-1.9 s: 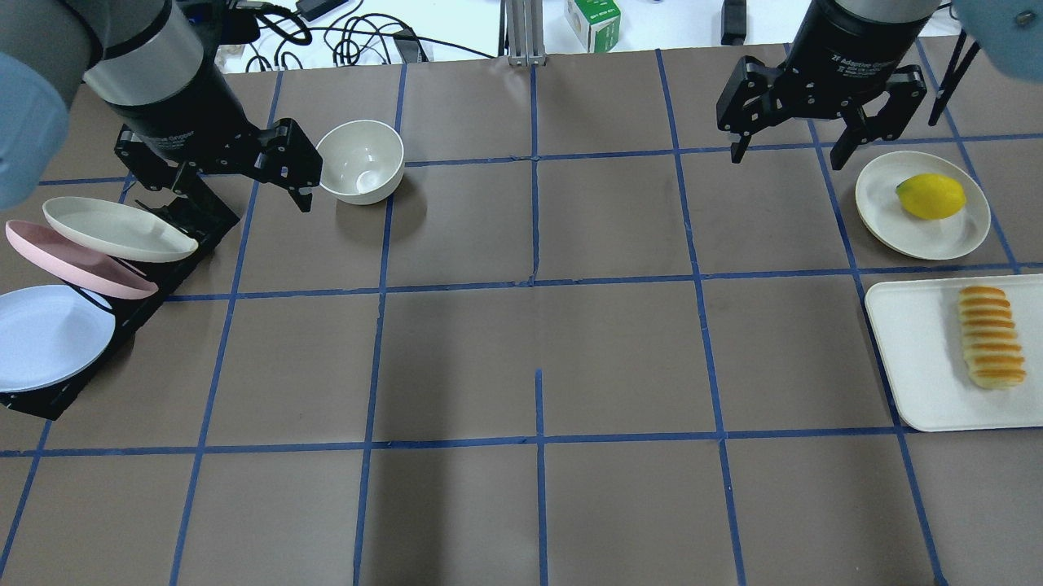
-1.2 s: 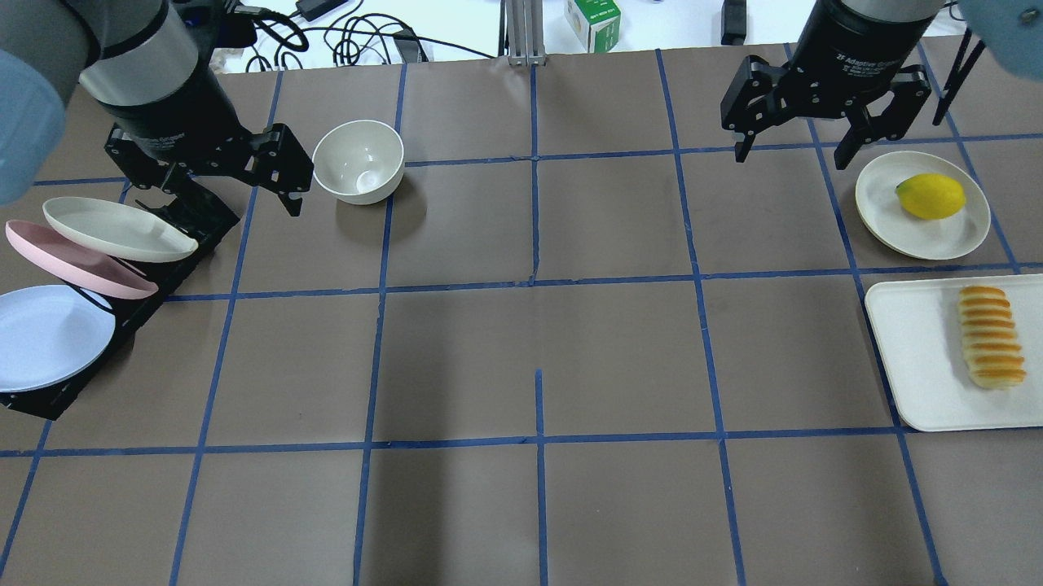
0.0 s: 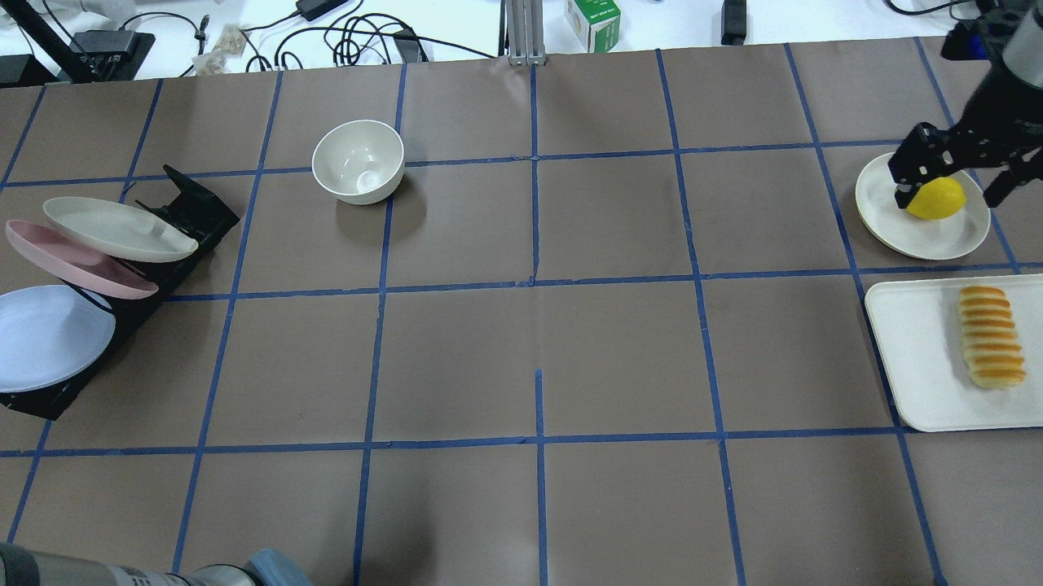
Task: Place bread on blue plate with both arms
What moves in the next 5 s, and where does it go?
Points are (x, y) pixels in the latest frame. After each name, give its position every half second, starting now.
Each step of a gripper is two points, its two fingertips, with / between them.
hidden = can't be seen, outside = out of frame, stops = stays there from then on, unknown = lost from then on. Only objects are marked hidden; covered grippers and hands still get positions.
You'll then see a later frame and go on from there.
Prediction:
blue plate: (44, 337) (44, 337) (44, 337) (44, 337) (41, 336) (33, 338) (22, 351) (46, 349) (153, 330) (342, 261) (477, 254)
ridged bread loaf: (991, 337) (991, 337) (991, 337) (991, 337) (991, 337) (989, 339) (995, 326) (1005, 286) (979, 223) (906, 204) (864, 197)
robot's left gripper: outside outside outside outside outside outside outside outside (94, 315)/(94, 315) (282, 250)/(282, 250) (420, 252)/(420, 252)
robot's right gripper: (904, 205)/(986, 205) (969, 266)/outside (980, 293)/outside (981, 313)/outside (965, 326)/(1032, 337) (958, 337)/(1014, 348) (980, 340)/(992, 342) (994, 291)/(1007, 293) (969, 231)/(978, 232) (895, 209)/(904, 210) (854, 203)/(863, 204)

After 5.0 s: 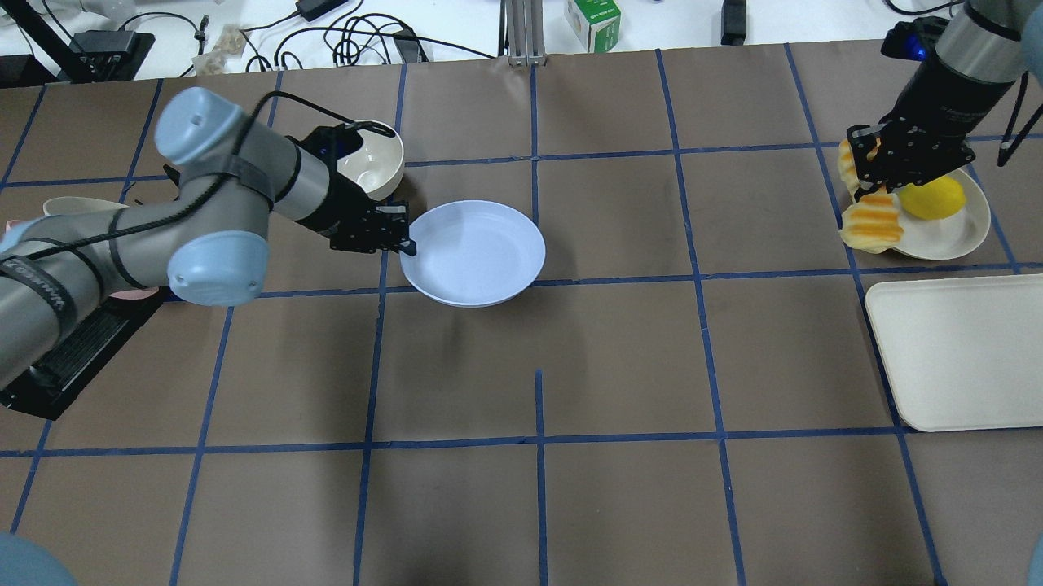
blue plate: (473, 252) (530, 282) (542, 287) stops
ridged bread loaf: (867, 197) (821, 198) (745, 203) (654, 211) (576, 254) (537, 281) (527, 287) stops
robot's left gripper: (414, 250)/(414, 250) (474, 273)/(474, 273) (445, 260)/(481, 250) (327, 227)/(391, 224) (231, 204)/(309, 210) (221, 194)/(301, 200) (215, 190)/(297, 195) stops
robot's right gripper: (858, 203)/(867, 204) (813, 202)/(822, 203) (760, 201)/(769, 201) (651, 209)/(658, 209) (559, 250)/(566, 250) (532, 277)/(539, 277) (522, 284)/(544, 284) (510, 278)/(567, 277) (550, 235)/(614, 239) (656, 194)/(733, 198) (711, 189)/(797, 191)

